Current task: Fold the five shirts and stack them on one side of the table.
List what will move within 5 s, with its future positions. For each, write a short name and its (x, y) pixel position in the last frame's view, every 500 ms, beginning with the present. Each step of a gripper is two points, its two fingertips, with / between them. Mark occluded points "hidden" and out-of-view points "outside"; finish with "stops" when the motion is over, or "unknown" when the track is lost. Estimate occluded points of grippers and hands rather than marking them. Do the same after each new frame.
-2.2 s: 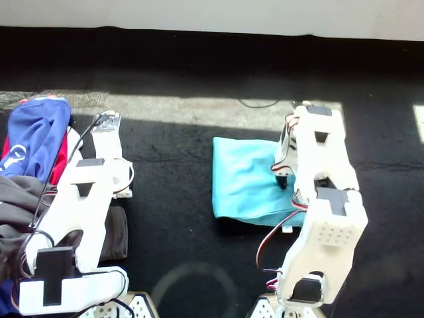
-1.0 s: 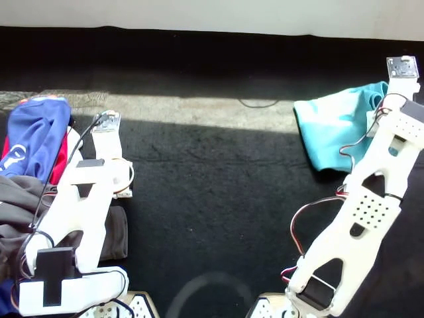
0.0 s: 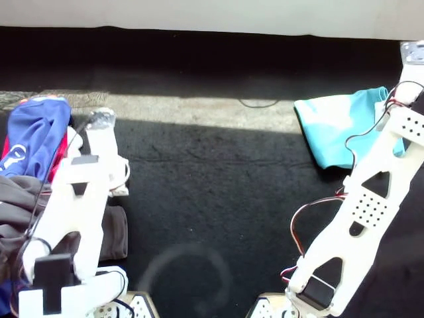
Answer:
gray printed shirt: (50, 224) (50, 224) (50, 224) (50, 224) (51, 218) (99, 191) (178, 154) (212, 158) (227, 167) (215, 164) (214, 160)
left gripper: (116, 193)/(106, 192) (91, 201)/(56, 205) (111, 248)/(72, 232) (106, 249)/(74, 232) (92, 229)/(83, 223) (119, 191)/(111, 188) (165, 145)/(156, 143) (171, 149)/(163, 146) (158, 160)/(150, 158) (127, 153)/(120, 152) (127, 151)/(119, 150)
right gripper: (380, 124)/(399, 128) (409, 104)/(423, 111) (355, 134)/(399, 138) (353, 133)/(397, 136) (351, 136)/(393, 139) (348, 154)/(386, 158) (347, 180)/(380, 186) (340, 203)/(374, 208) (318, 220)/(354, 221) (257, 220)/(284, 205) (236, 204)/(252, 191)

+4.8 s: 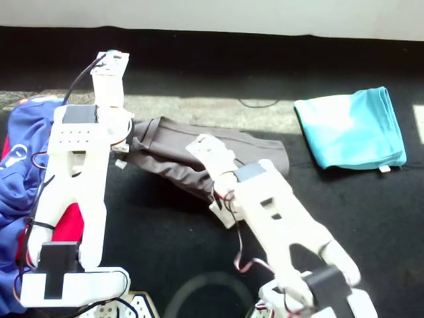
gray printed shirt: (215, 162) (213, 157) (238, 131) (238, 134) (235, 146) (241, 152) (244, 156) (242, 161) (239, 163) (237, 164) (233, 166)
left gripper: (127, 151)/(119, 150) (127, 151)/(119, 150) (149, 121)/(142, 124) (153, 136)/(136, 140) (164, 159)/(141, 161) (188, 169)/(166, 167) (191, 183)/(177, 180) (174, 211)/(166, 207) (166, 209)/(152, 203) (159, 226)/(150, 222) (143, 229)/(129, 222)
right gripper: (226, 221)/(247, 201) (250, 180)/(258, 178) (293, 132)/(301, 129) (293, 147)/(302, 144) (292, 176)/(308, 171) (307, 185)/(336, 178) (314, 193)/(351, 185) (313, 193)/(350, 185) (313, 193)/(350, 185) (298, 201)/(333, 191) (298, 203)/(333, 192)

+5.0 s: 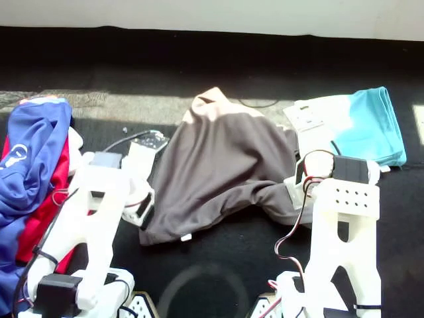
gray printed shirt: (233, 166) (233, 166) (233, 166) (233, 165) (235, 162) (235, 161) (235, 161) (235, 161) (237, 159) (238, 156) (240, 153)
left gripper: (143, 229)/(129, 222) (162, 250)/(139, 238) (163, 244)/(148, 237) (159, 230)/(151, 228) (142, 193)/(134, 191) (132, 176)/(125, 175) (131, 176)/(123, 175) (131, 176)/(123, 175) (129, 171)/(122, 170) (127, 164)/(119, 163) (125, 158)/(117, 157)
right gripper: (298, 203)/(333, 192) (298, 203)/(333, 192) (298, 203)/(333, 193) (296, 207)/(330, 197) (285, 224)/(315, 213) (284, 211)/(318, 203) (291, 195)/(329, 190) (295, 214)/(329, 209) (302, 201)/(329, 198) (310, 181)/(328, 179) (318, 160)/(327, 160)

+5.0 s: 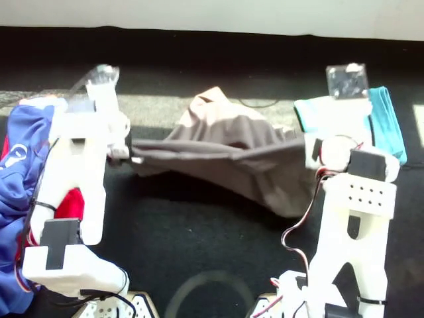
gray printed shirt: (240, 153) (257, 129) (268, 111) (255, 141) (255, 148) (255, 155) (255, 162) (241, 163) (226, 164) (212, 164) (214, 166)
left gripper: (125, 158)/(117, 157) (129, 120)/(122, 120) (109, 103)/(101, 103) (96, 108)/(88, 107) (92, 114)/(84, 114) (89, 121)/(81, 120) (85, 127)/(77, 127) (99, 120)/(91, 120) (114, 113)/(106, 113) (129, 106)/(121, 106) (126, 124)/(119, 123)
right gripper: (318, 160)/(327, 160) (347, 96)/(357, 97) (415, 43)/(423, 43) (421, 83)/(423, 86) (420, 82)/(423, 85) (420, 81)/(423, 84) (419, 79)/(423, 83) (374, 86)/(380, 88) (330, 93)/(337, 93) (286, 99)/(293, 97) (294, 107)/(302, 106)

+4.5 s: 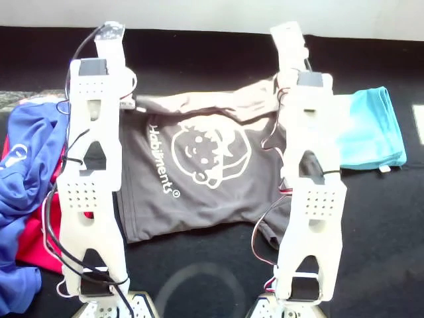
gray printed shirt: (212, 164) (214, 166) (216, 168) (219, 172) (224, 178) (230, 184) (230, 187) (229, 190) (228, 189) (227, 183) (226, 176)
left gripper: (129, 106)/(121, 106) (126, 124)/(119, 123) (123, 142)/(117, 140) (122, 162)/(115, 159) (121, 184)/(114, 181) (120, 207)/(113, 204) (125, 219)/(111, 212) (131, 228)/(109, 216) (118, 186)/(94, 174) (123, 164)/(106, 157) (128, 142)/(119, 139)
right gripper: (286, 99)/(293, 97) (294, 107)/(302, 106) (302, 115)/(310, 114) (309, 135)/(317, 134) (316, 173)/(324, 174) (323, 212)/(331, 213) (323, 224)/(333, 224) (321, 229)/(334, 229) (323, 209)/(342, 210) (309, 179)/(323, 179) (295, 149)/(304, 147)

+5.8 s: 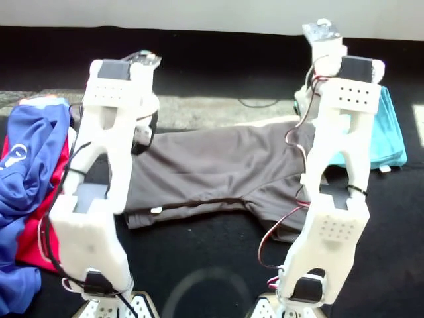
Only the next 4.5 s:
left gripper: (137, 154)/(119, 146) (138, 196)/(125, 190) (138, 207)/(128, 203) stops
right gripper: (304, 121)/(322, 119) (299, 162)/(320, 158) (287, 214)/(307, 207) (292, 235)/(312, 225) (300, 231)/(324, 224) (302, 224)/(332, 222) (303, 226)/(333, 224) (303, 230)/(328, 229) (308, 232)/(321, 233) (319, 231)/(327, 232)

